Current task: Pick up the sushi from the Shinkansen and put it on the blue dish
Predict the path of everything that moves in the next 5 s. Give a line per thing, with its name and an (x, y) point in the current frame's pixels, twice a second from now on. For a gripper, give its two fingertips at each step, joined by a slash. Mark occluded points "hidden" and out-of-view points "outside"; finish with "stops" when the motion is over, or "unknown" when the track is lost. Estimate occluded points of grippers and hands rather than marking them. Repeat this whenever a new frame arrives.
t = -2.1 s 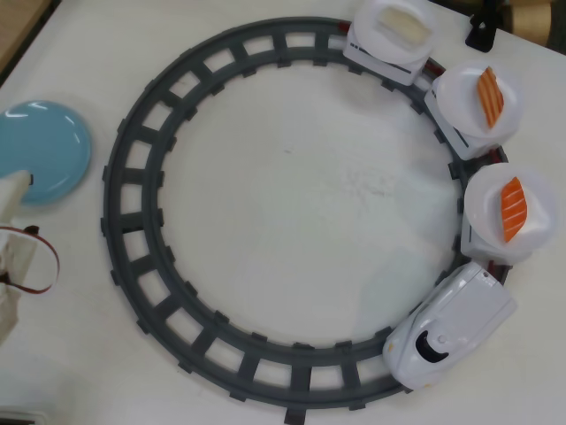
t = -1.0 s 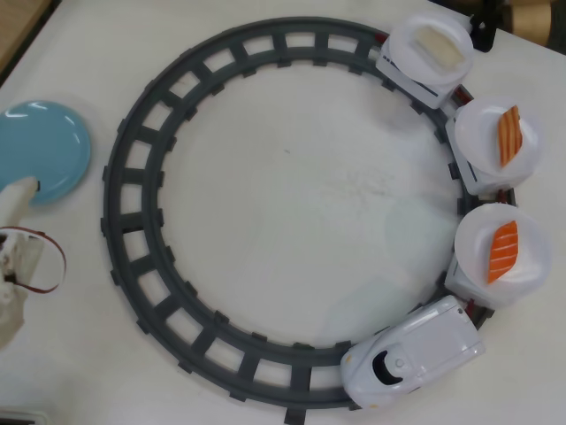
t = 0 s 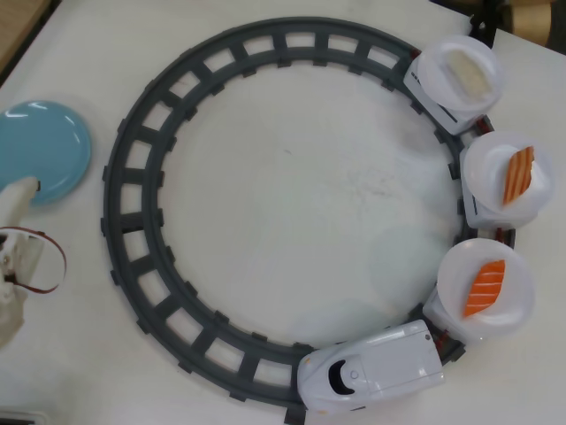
orange salmon sushi with white stripes: (485, 288) (471, 305) (456, 319) (440, 334) (422, 345) (402, 354) (380, 362) (359, 367) (337, 369) (313, 369) (290, 364)
white toy Shinkansen engine: (371, 367) (348, 373) (325, 374) (302, 375) (279, 371) (257, 365) (237, 358) (217, 347) (198, 334) (178, 319) (163, 304)
orange sushi with dark stripes: (518, 175) (519, 196) (517, 216) (515, 236) (508, 256) (500, 275) (489, 294) (476, 310) (460, 326) (442, 342) (423, 354)
white squid sushi: (469, 73) (481, 89) (490, 106) (500, 123) (507, 141) (512, 161) (515, 181) (515, 200) (513, 220) (508, 242) (501, 261)
white robot gripper: (37, 183)/(42, 235) (83, 193)/(78, 243) (200, 247)/(183, 295) (317, 301)/(287, 347) (316, 322)/(291, 376) (305, 333)/(291, 396) (314, 355)/(306, 413) (333, 349)/(318, 406) (325, 334)/(315, 391) (316, 331)/(307, 389) (302, 331)/(290, 385)

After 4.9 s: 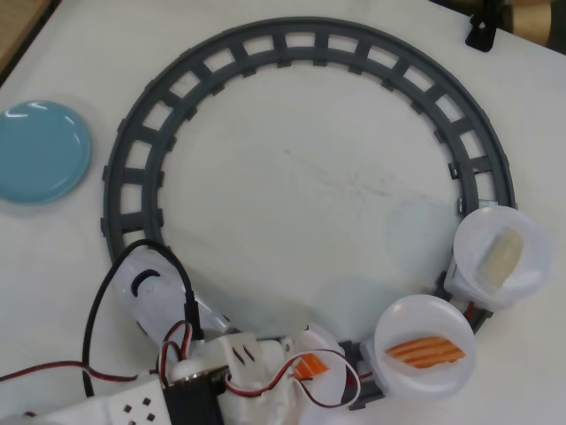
orange salmon sushi with white stripes: (293, 366) (280, 359) (271, 355) (235, 301) (101, 227) (33, 187) (0, 161) (0, 155) (10, 153) (24, 154) (25, 156)
white toy Shinkansen engine: (164, 305) (157, 297) (152, 290) (146, 274) (140, 256) (134, 238) (129, 218) (127, 197) (126, 178) (127, 160) (131, 144)
orange sushi with dark stripes: (425, 352) (413, 359) (404, 362) (384, 370) (360, 375) (336, 377) (312, 377) (287, 374) (263, 369) (240, 361) (218, 351)
white squid sushi: (501, 259) (498, 270) (494, 278) (484, 294) (471, 310) (456, 326) (439, 340) (420, 351) (399, 360) (377, 368) (354, 372)
white robot gripper: (306, 328)/(294, 387) (285, 340)/(276, 375) (274, 342)/(266, 370) (240, 288)/(231, 317) (100, 212)/(97, 243) (32, 172)/(35, 202) (0, 148)/(1, 175) (0, 142)/(6, 167) (10, 139)/(19, 163) (19, 133)/(32, 160) (4, 115)/(18, 150)

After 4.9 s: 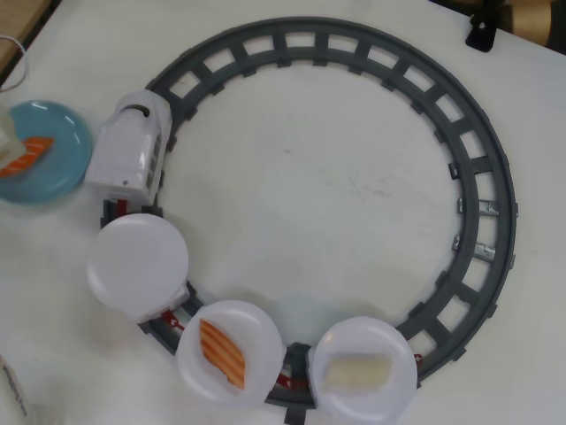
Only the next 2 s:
white toy Shinkansen engine: (130, 147) (136, 131) (144, 117) (154, 102) (160, 93)
orange sushi with dark stripes: (222, 353) (202, 341) (183, 327) (166, 310) (156, 299)
white squid sushi: (358, 372) (335, 373) (311, 373) (286, 370) (272, 367)
white robot gripper: (4, 118)/(21, 154) (1, 102)/(7, 135) (3, 135)/(12, 183) (4, 176)/(17, 234) (4, 197)/(17, 252)

